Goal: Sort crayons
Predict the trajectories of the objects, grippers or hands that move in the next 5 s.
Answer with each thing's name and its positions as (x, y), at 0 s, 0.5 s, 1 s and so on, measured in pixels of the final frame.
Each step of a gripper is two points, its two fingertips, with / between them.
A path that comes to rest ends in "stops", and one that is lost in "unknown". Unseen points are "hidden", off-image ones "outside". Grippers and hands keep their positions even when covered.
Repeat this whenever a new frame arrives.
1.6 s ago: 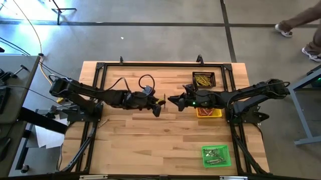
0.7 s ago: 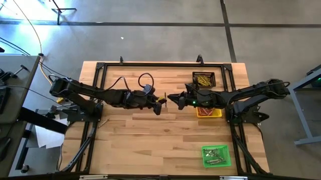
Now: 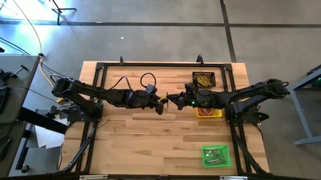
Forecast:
gray crayon: (167, 100) (167, 100) (167, 100) hidden hidden hidden hidden hidden hidden (220, 158) (220, 158)
robot's left gripper: (168, 100)/(168, 100) (170, 102)/(170, 102) (168, 102)/(168, 102) (157, 110)/(158, 112) (125, 118)/(126, 120) (126, 120)/(128, 122) (131, 121)/(133, 123) (133, 121)/(134, 123) (137, 120)/(138, 122) (125, 111)/(127, 113) (103, 117)/(105, 119)
robot's right gripper: (167, 97)/(168, 96) (162, 98)/(164, 97) (164, 98)/(165, 98) (177, 98)/(177, 98) (194, 114)/(194, 114) (209, 129)/(209, 129) (216, 142)/(217, 141) (216, 158)/(217, 157) (214, 153)/(216, 150) (215, 127)/(217, 124) (206, 117)/(208, 114)

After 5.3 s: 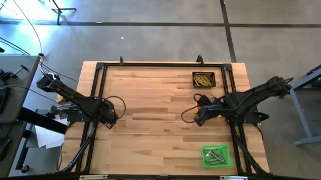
robot's left gripper: (102, 117)/(104, 118) (103, 120)/(105, 121) (104, 120)/(106, 121) (106, 121)/(109, 122) (106, 120)/(108, 121) (107, 120)/(110, 121) (116, 120)/(118, 120) (109, 116)/(111, 118) (105, 115)/(107, 117) (104, 120)/(105, 122) (106, 123)/(106, 123)
robot's right gripper: (197, 114)/(199, 111) (193, 111)/(195, 109) (193, 112)/(195, 109) (194, 112)/(195, 109) (196, 111)/(197, 108) (196, 111)/(197, 108) (196, 111)/(197, 108) (192, 111)/(193, 108) (190, 109)/(191, 106) stops

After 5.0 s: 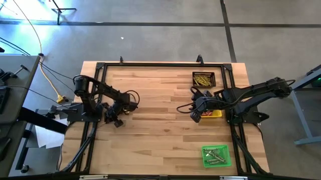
gray crayon: (104, 123) (136, 118) (172, 100) (182, 95) (184, 95) (185, 96) (185, 96) hidden hidden hidden hidden
robot's left gripper: (106, 123)/(106, 123) (134, 117)/(135, 117) (178, 99)/(178, 99) (179, 93)/(180, 93) (184, 93)/(184, 93) (185, 94)/(185, 94) (185, 97)/(185, 97) (181, 102)/(182, 104) (166, 102)/(167, 104) (164, 99)/(164, 101) (163, 100)/(164, 102)
robot's right gripper: (190, 109)/(191, 106) (190, 107)/(191, 104) (189, 105)/(192, 103) (182, 102)/(185, 99) (182, 100)/(186, 97) (182, 99)/(185, 97) (183, 102)/(183, 101) (195, 99)/(195, 99) (207, 134)/(207, 134) (216, 158)/(216, 158) (217, 158)/(217, 157)

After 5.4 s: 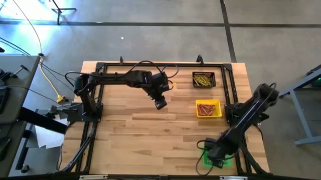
robot's left gripper: (163, 102)/(164, 104) (153, 91)/(153, 93) (141, 81)/(143, 83) (141, 79)/(142, 81) stops
robot's right gripper: (218, 157)/(219, 154) (211, 130)/(211, 128) (210, 112)/(210, 110) (209, 113)/(208, 111) (206, 110)/(205, 108) (203, 103)/(203, 101) (201, 97)/(201, 95) (203, 88)/(203, 87) (206, 82)/(207, 82) stops

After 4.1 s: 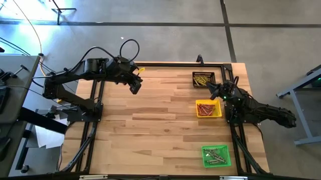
robot's left gripper: (140, 78)/(142, 80) (140, 78)/(142, 80) (141, 78)/(142, 80) (141, 78)/(142, 80) (141, 78)/(142, 80) (141, 78)/(142, 80) (140, 69)/(142, 70) (141, 72)/(142, 73) (129, 76)/(130, 78) (125, 76)/(126, 77) (121, 75)/(122, 77)

